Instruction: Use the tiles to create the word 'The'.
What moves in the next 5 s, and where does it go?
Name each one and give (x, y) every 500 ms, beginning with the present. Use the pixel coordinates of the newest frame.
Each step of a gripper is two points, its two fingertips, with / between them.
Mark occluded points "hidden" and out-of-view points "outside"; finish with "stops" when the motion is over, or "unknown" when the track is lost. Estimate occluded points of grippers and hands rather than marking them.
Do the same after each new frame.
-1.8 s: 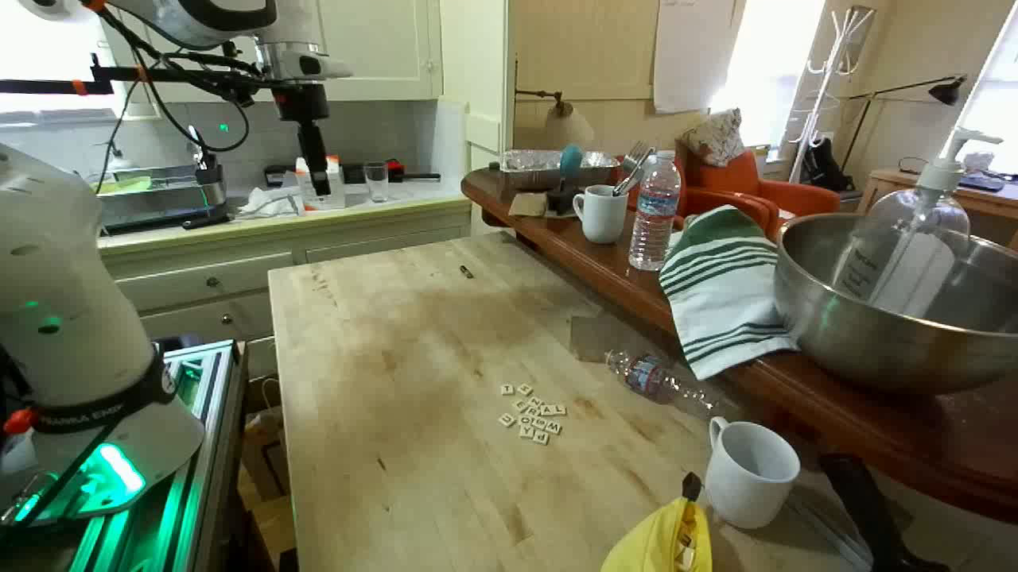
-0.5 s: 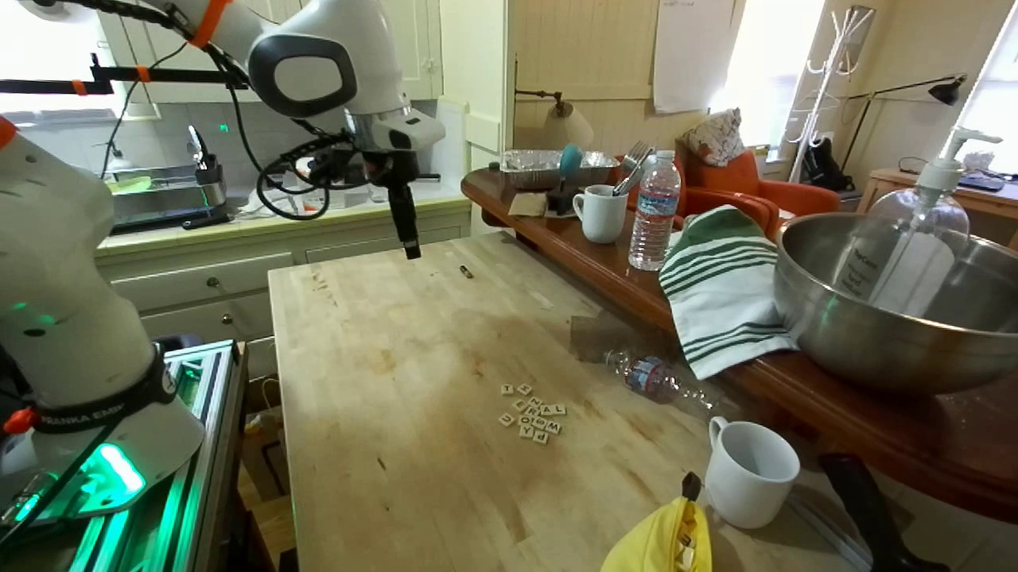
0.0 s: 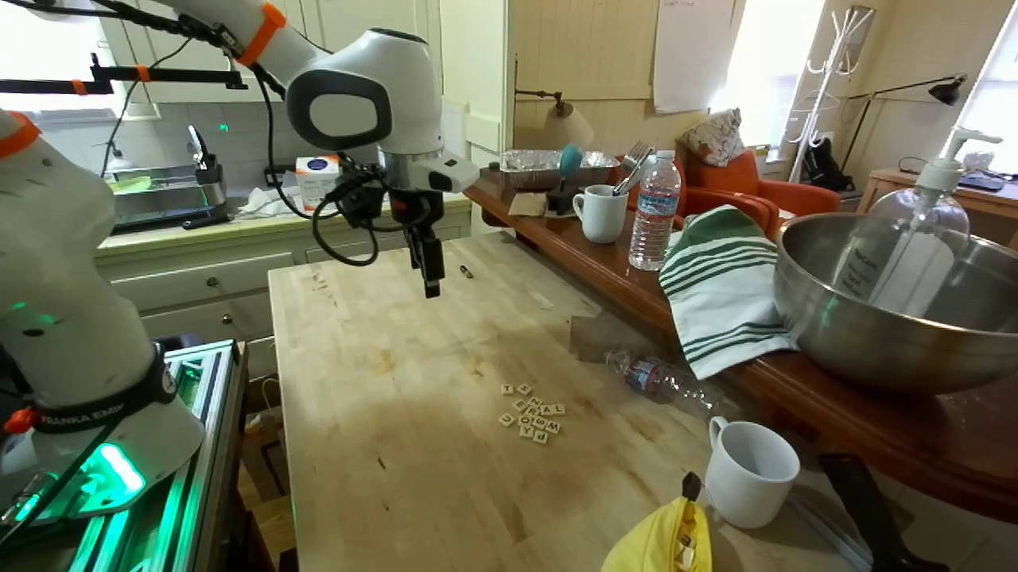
cream letter tile T: (507, 389) (507, 389) (507, 389) (507, 389) (507, 389) (507, 389) (507, 389) (507, 389) (506, 388) (493, 373) (485, 365)
gripper: (433, 297)/(419, 270) (437, 304)/(422, 278) (457, 309)/(433, 286) (482, 347)/(457, 329) (497, 362)/(491, 358) (502, 375)/(502, 375) (502, 385)/(502, 384) (510, 386)/(509, 385) (509, 385)/(509, 385) (494, 369)/(494, 369) (490, 362)/(490, 362)

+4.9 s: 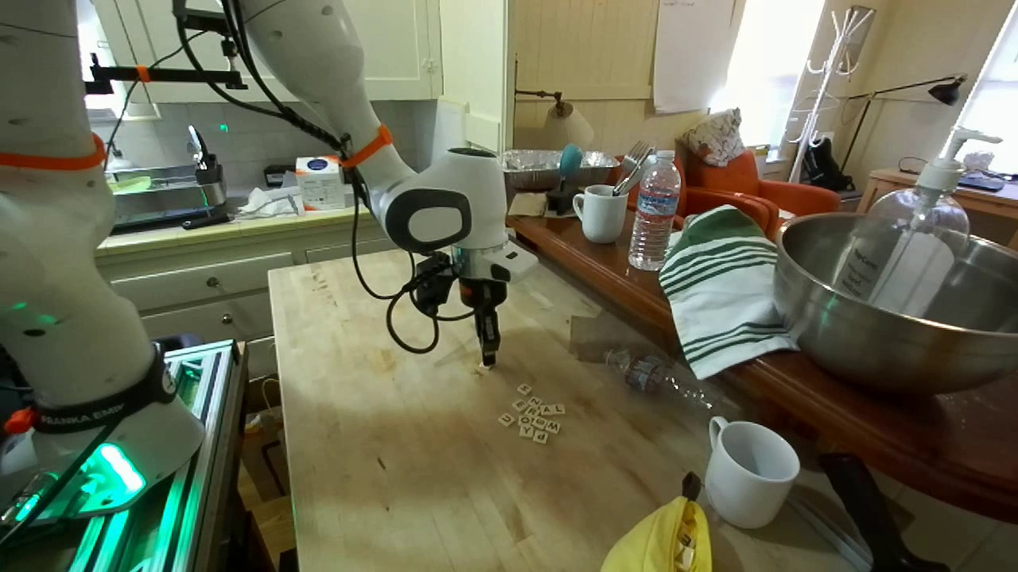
cream letter tile H: (525, 389) (525, 389) (525, 389) (525, 389) (525, 389) (525, 389) (525, 389) (523, 387) (519, 378) (510, 375) (503, 375)
gripper: (490, 362)/(490, 362) (490, 358)/(490, 358) (498, 345)/(498, 345) (509, 354)/(509, 353) (521, 362)/(521, 362) (524, 372)/(524, 372) (530, 382)/(530, 382) (530, 387)/(529, 387) (524, 375)/(524, 374) (513, 370)/(512, 370) (504, 370)/(504, 370)

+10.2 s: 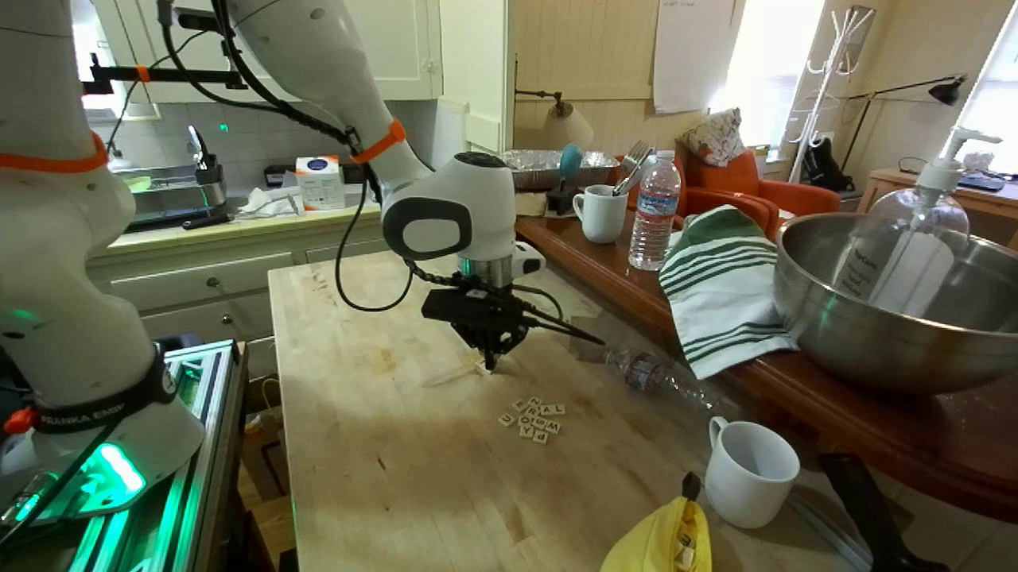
gripper: (492, 366)/(491, 366) (492, 364)/(492, 364) (499, 363)/(498, 362) (516, 379)/(515, 379) (530, 392)/(530, 392) (530, 403)/(529, 403) (529, 402)/(529, 402) (528, 402)/(528, 402) (524, 396)/(523, 396) (520, 392)/(520, 391) (517, 387)/(517, 387)

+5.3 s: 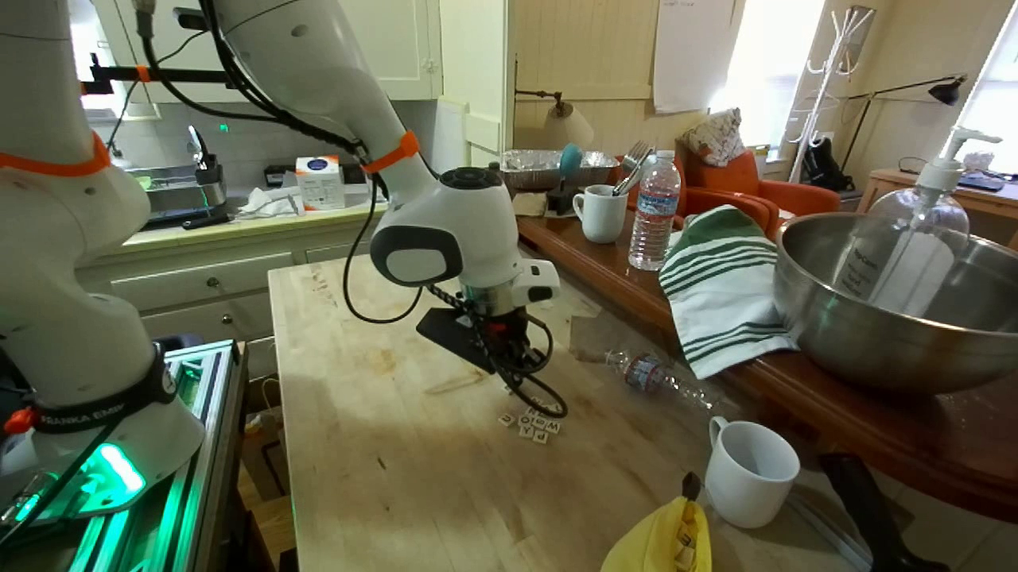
cream letter tile E: (509, 389) (503, 383) (500, 379) stops
gripper: (516, 385)/(516, 385) (510, 380)/(510, 379) (507, 375)/(507, 374) (506, 372)/(506, 372) (505, 370)/(505, 370) (503, 369)/(502, 369) (501, 369)/(501, 369) (505, 362)/(505, 362) (509, 356)/(492, 347) (503, 345)/(473, 324) (499, 345)/(472, 323)

